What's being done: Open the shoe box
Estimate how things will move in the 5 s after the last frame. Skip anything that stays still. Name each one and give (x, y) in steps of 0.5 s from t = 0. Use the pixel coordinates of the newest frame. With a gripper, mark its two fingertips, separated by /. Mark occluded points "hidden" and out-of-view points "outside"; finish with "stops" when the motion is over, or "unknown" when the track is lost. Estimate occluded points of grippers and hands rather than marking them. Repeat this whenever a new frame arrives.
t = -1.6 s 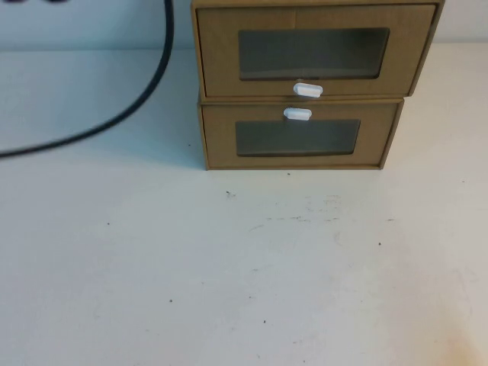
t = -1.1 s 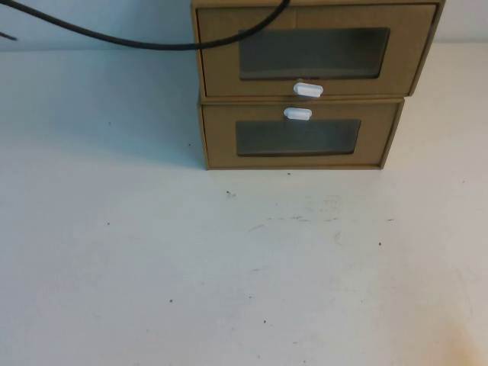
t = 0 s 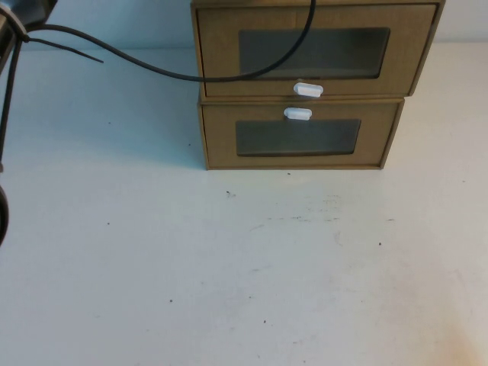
brown cardboard shoe box with drawer: (314, 49) (314, 49) (314, 49) (314, 49) (314, 49) (315, 50) (316, 51) (317, 55) (318, 57) stops
brown cardboard shoe box with drawer: (298, 133) (298, 133) (298, 133) (298, 133) (298, 133) (299, 134) (300, 136) (301, 143) (302, 147) stops
left gripper: outside outside outside outside outside outside (274, 2)/(274, 0) (279, 8)/(281, 1) (282, 13)/(285, 2) stops
right gripper: outside outside outside outside (445, 231)/(453, 239) (405, 204)/(409, 215) (337, 159)/(336, 173) (329, 124)/(326, 142) (337, 106)/(333, 127) (334, 105)/(330, 127) (322, 108)/(318, 129)

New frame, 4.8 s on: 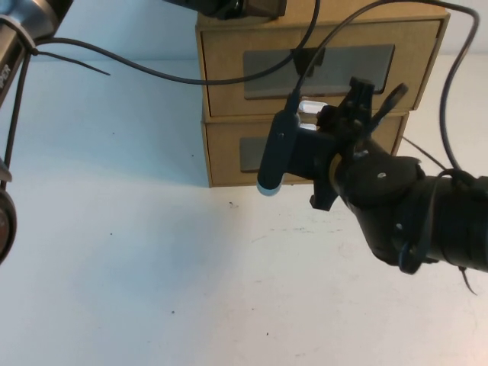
brown cardboard shoe box with drawer: (319, 59) (319, 59) (319, 59) (319, 59) (319, 59) (319, 59) (327, 61) (333, 65) (341, 82) (348, 104) (353, 128)
brown cardboard shoe box with drawer: (303, 149) (303, 149) (303, 149) (303, 149) (303, 149) (303, 149) (308, 153) stops
left gripper: (284, 15)/(287, 4) (284, 15)/(287, 4) (284, 15)/(287, 4) (284, 14)/(287, 4) (284, 14)/(287, 4) (284, 14)/(287, 4) (292, 19)/(295, 7) (296, 18)/(299, 6) (299, 17)/(302, 5) stops
right gripper: (323, 109)/(319, 130) (319, 106)/(316, 126) (316, 102)/(312, 121) (312, 99)/(309, 116) (309, 98)/(307, 111) (308, 98)/(307, 107) (318, 105)/(318, 113) (328, 117)/(327, 125) (345, 149)/(344, 158) (360, 195)/(359, 205) (372, 245)/(372, 256)

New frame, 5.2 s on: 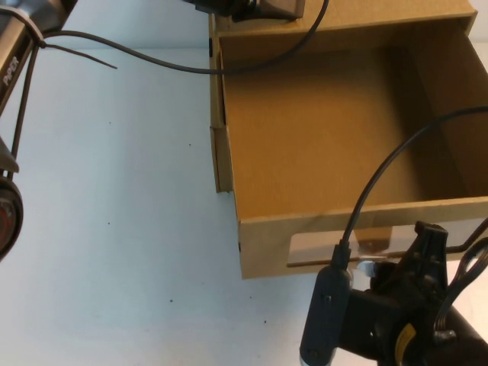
left gripper: (301, 18)/(304, 5) outside outside outside outside outside outside (34, 296)/(23, 292) (35, 297)/(24, 293) stops

